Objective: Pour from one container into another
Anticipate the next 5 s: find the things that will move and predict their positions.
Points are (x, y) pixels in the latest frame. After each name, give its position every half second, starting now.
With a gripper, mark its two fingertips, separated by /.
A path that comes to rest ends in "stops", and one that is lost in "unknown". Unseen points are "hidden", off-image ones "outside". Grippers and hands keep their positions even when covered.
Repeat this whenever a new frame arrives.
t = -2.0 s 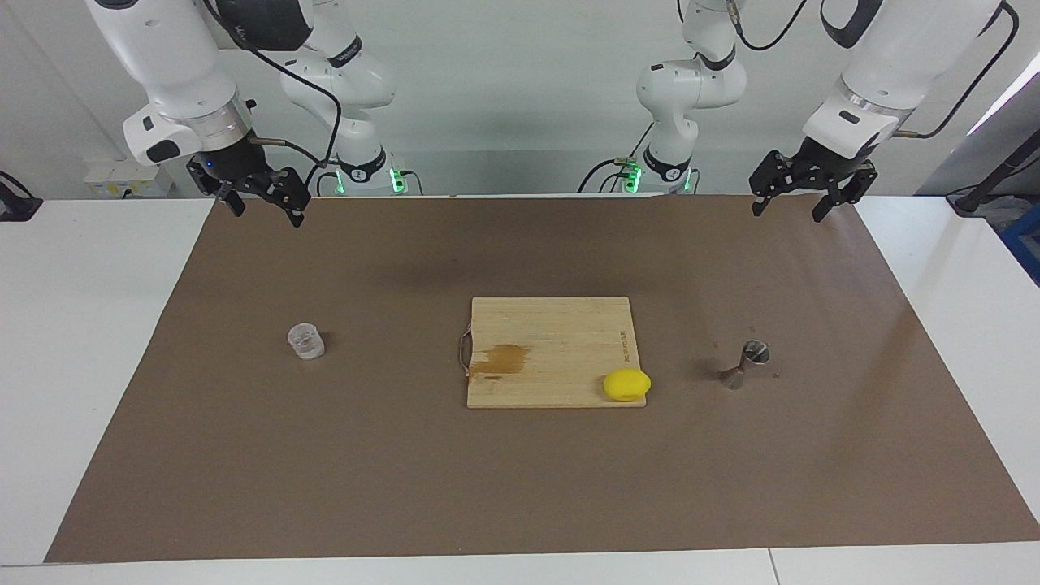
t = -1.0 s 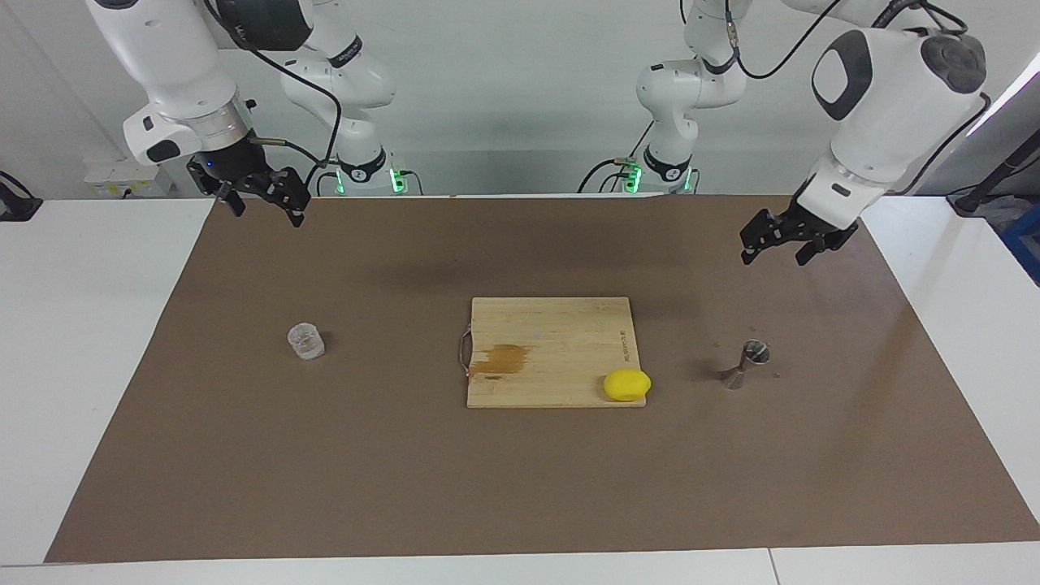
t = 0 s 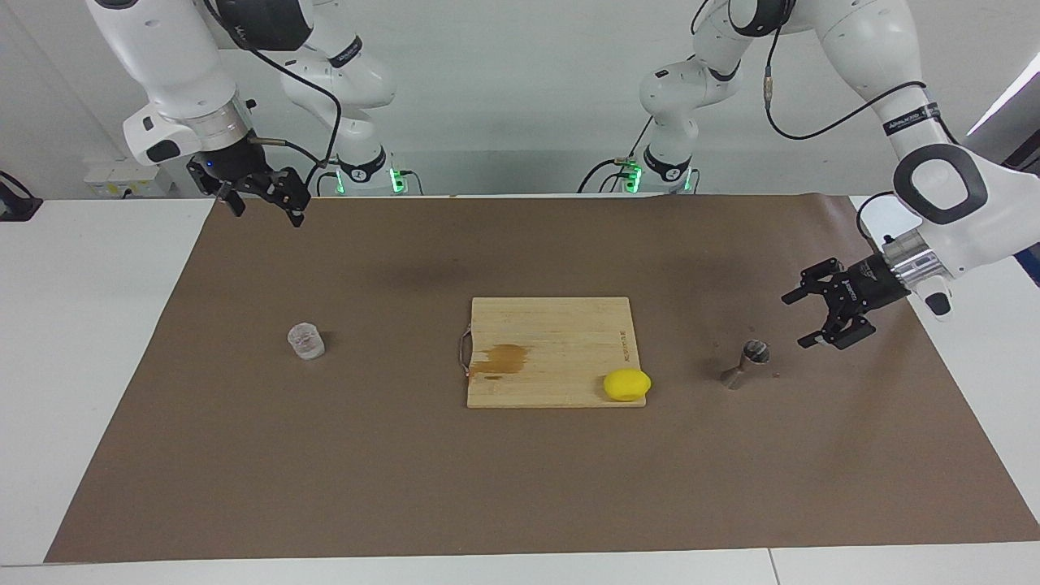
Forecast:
metal jigger: (746, 364) (746, 364) (746, 364) (746, 364) (746, 364) (746, 364) (744, 363) (716, 351) (651, 334) (567, 333) (531, 333)
robot's left gripper: (804, 343)/(787, 303) (791, 352)/(764, 312) (780, 355)/(750, 316) (775, 362)/(743, 323) (778, 370)/(743, 333) (773, 371)/(742, 338) (762, 367)/(743, 347) (744, 356)/(728, 334) (671, 328)/(659, 303) (571, 334)/(556, 311) (515, 330)/(500, 311)
robot's right gripper: (243, 212)/(297, 222) (243, 212)/(297, 222) (243, 212)/(297, 222) (243, 212)/(297, 222) (243, 212)/(297, 222) (243, 212)/(297, 222) (243, 212)/(296, 222) (267, 209)/(300, 230) (266, 213)/(281, 247) (257, 222)/(262, 259) (257, 258)/(255, 297)

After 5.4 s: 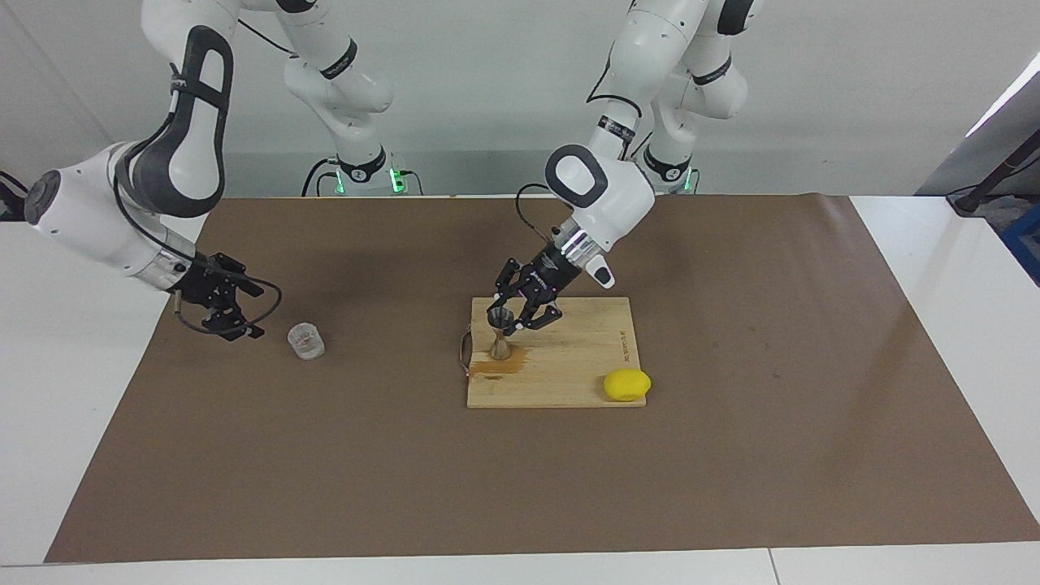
robot's left gripper: (505, 336)/(490, 317) (504, 337)/(489, 318) (502, 336)/(487, 317) (503, 336)/(487, 316) (511, 339)/(484, 304) (497, 318)/(473, 283) (520, 316)/(499, 276) (548, 315)/(542, 277) (618, 326)/(628, 294) (684, 326)/(714, 307) (746, 301)/(790, 295)
robot's right gripper: (260, 297)/(260, 334) (270, 317)/(270, 356) (288, 327)/(288, 365) (295, 325)/(295, 364) (295, 326)/(296, 364) (296, 326)/(297, 364) (304, 326)/(305, 364) (307, 325)/(308, 363) (310, 334)/(310, 356) (309, 335)/(309, 356) (320, 331)/(320, 353)

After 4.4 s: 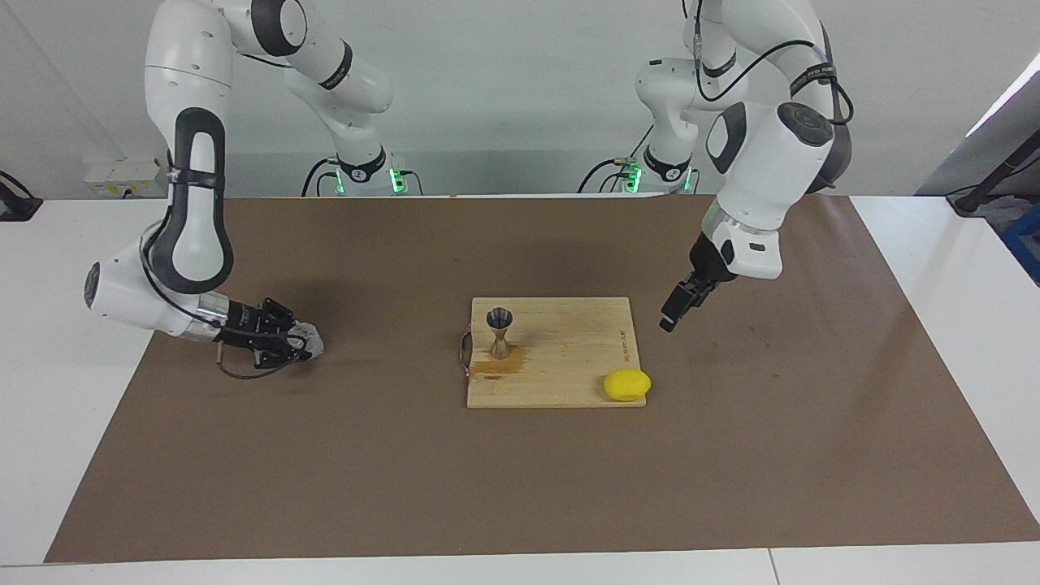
small clear glass: (306, 341) (310, 338) (355, 334) (405, 327) (451, 320) (468, 322) stops
robot's left gripper: (668, 327)/(693, 305) (734, 310)/(774, 301) (750, 268)/(800, 267) (756, 222)/(810, 223) (751, 224)/(805, 225) (759, 212)/(814, 213) stops
robot's right gripper: (310, 335)/(310, 356) (313, 333)/(313, 354) (350, 330)/(348, 353) (408, 323)/(406, 348) (453, 315)/(453, 339) (461, 323)/(463, 346) (466, 324)/(471, 346) (460, 327)/(467, 348) (466, 325)/(475, 345) stops

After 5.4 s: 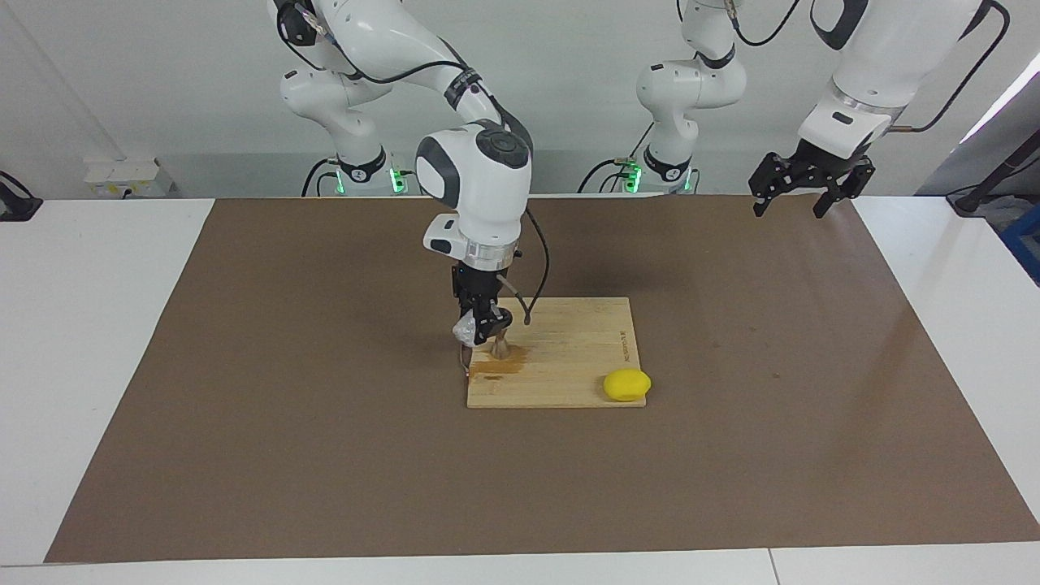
small clear glass: (470, 327) (468, 325) (467, 323) (467, 321) (469, 320) (471, 319) (470, 320) (457, 325) (417, 332) (364, 336) (325, 335)
robot's right gripper: (466, 323)/(479, 341) (463, 322)/(476, 341) (463, 321)/(477, 339) (463, 319)/(477, 337) (465, 318)/(479, 336) (469, 315)/(482, 333) (467, 314)/(478, 334) (460, 317)/(465, 339) (417, 331)/(417, 354) (366, 331)/(364, 354) (326, 330)/(325, 351)

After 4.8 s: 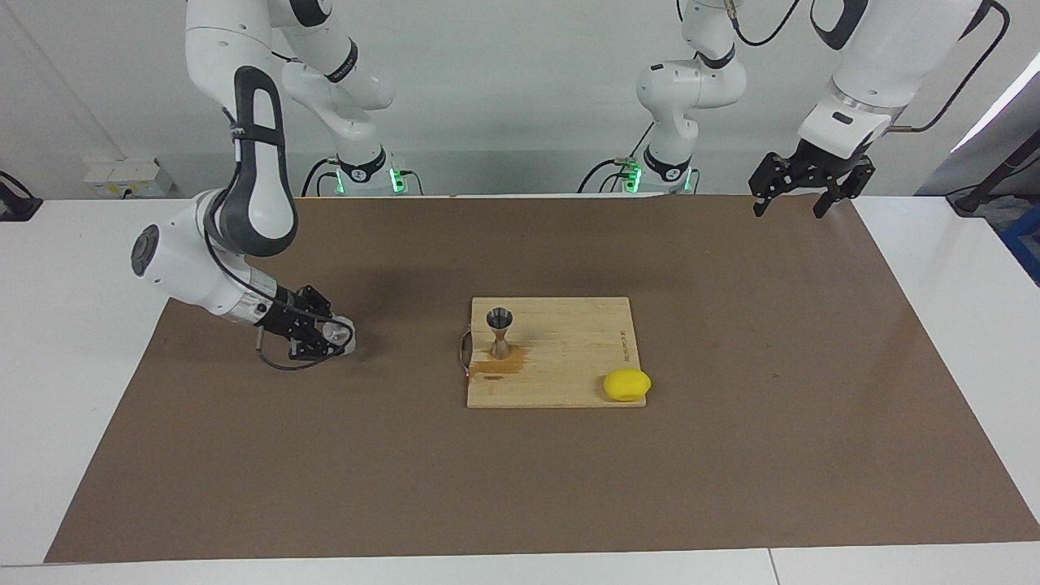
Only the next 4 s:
small clear glass: (338, 335) (313, 335) stops
robot's right gripper: (344, 330)/(342, 351) (313, 333)/(313, 353) (310, 326)/(308, 359) (280, 309)/(280, 345) (277, 297)/(313, 312) (295, 288)/(342, 296) (252, 234)/(307, 241) (233, 208)/(290, 217) (239, 212)/(296, 221)

